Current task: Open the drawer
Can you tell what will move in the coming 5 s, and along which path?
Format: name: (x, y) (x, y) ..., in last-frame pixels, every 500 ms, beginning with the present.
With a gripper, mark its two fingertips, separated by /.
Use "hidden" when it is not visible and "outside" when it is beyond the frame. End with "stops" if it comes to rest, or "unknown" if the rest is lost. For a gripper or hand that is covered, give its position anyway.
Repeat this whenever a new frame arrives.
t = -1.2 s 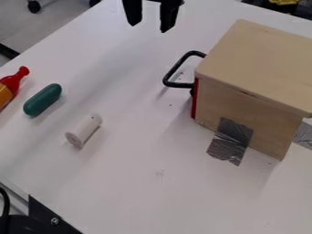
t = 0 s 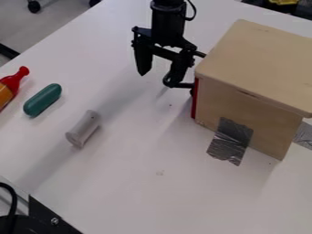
wooden drawer with red front and black handle: (251, 89) (251, 89) (251, 89) (251, 89) (251, 89) (250, 89) (247, 87) (235, 82) (226, 79) (218, 76) (212, 74)
black robot gripper: (142, 75)/(172, 86) (143, 73)/(172, 83) (144, 71)/(173, 80) (144, 69)/(174, 78) (146, 78)/(174, 85) (153, 86)/(174, 91) (163, 87)/(172, 89) (153, 82)/(161, 84) (145, 79)/(154, 81) (139, 75)/(147, 78) (134, 73)/(142, 75)

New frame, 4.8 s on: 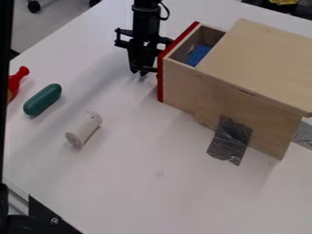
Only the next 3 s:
wooden drawer with red front and black handle: (213, 74) (210, 73) (199, 69) stops
black robot gripper: (134, 73)/(142, 76) (129, 71)/(140, 74) (108, 67)/(135, 72) (109, 65)/(138, 71) (106, 48)/(136, 52) (97, 48)/(127, 55) (95, 45)/(125, 53)

